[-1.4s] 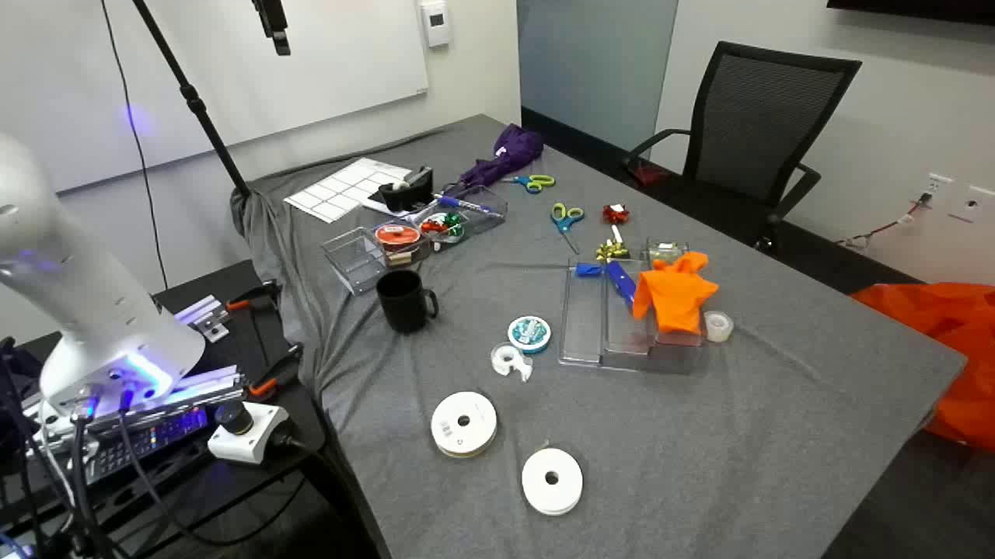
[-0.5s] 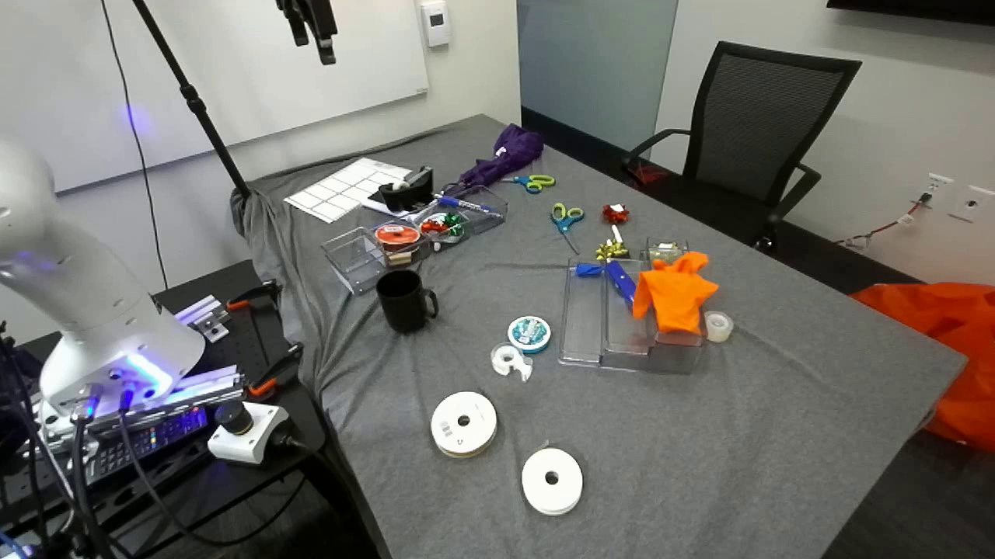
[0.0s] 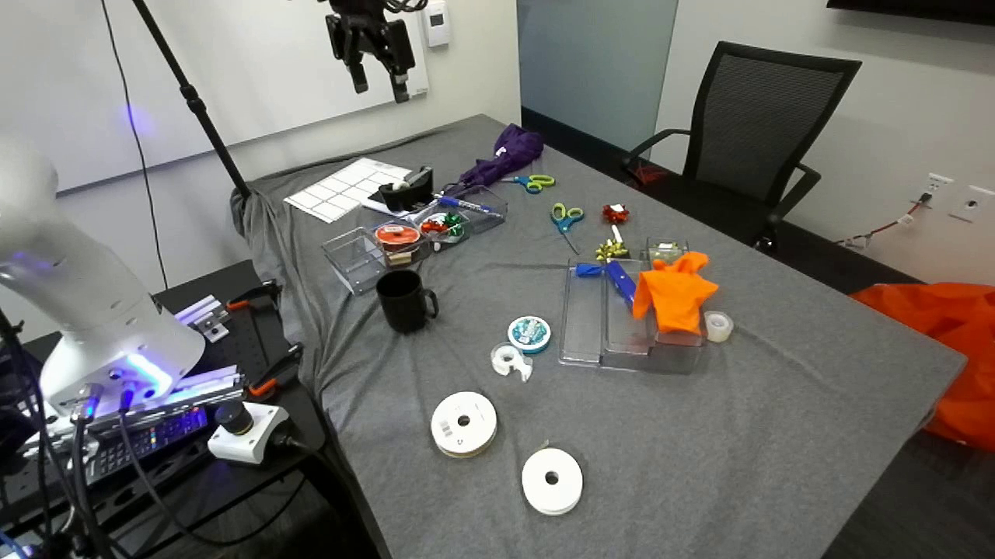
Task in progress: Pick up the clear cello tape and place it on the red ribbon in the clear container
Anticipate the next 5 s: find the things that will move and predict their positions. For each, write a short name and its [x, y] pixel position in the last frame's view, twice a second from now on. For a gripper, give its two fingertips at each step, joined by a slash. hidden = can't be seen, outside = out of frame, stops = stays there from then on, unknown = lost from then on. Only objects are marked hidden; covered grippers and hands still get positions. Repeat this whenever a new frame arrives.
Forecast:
gripper: [402, 98]/[365, 90] [420, 103]/[378, 101] [453, 124]/[409, 122] [496, 214]/[451, 205] [527, 275]/[483, 265] [532, 279]/[487, 269] [543, 342]/[499, 328] [554, 370]/[507, 354] [560, 379]/[514, 361] [555, 378]/[525, 365] [548, 377]/[538, 373]

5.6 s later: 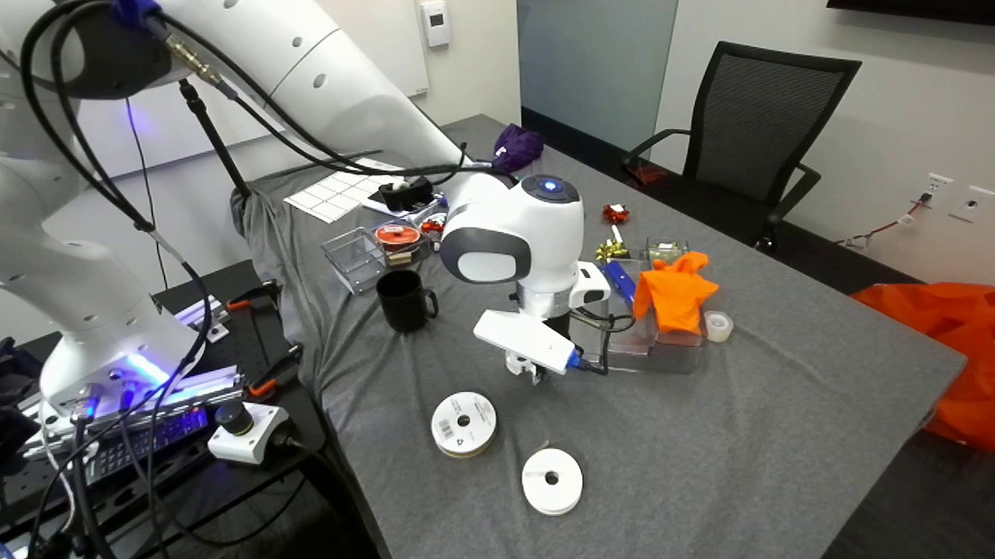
clear cello tape dispenser: [525, 362] [509, 336] [493, 309] [482, 292] [459, 267] [428, 238] [393, 220] [384, 214] [388, 217] [395, 222] [401, 225]
gripper: [544, 377]/[542, 377] [540, 365]/[539, 365] [509, 312]/[507, 312] [500, 307]/[499, 307] [481, 279]/[480, 279] [448, 243]/[447, 243] [413, 228]/[412, 228] [404, 221]/[403, 221] [405, 223]/[404, 222] [409, 229]/[408, 228] [415, 234]/[396, 227]

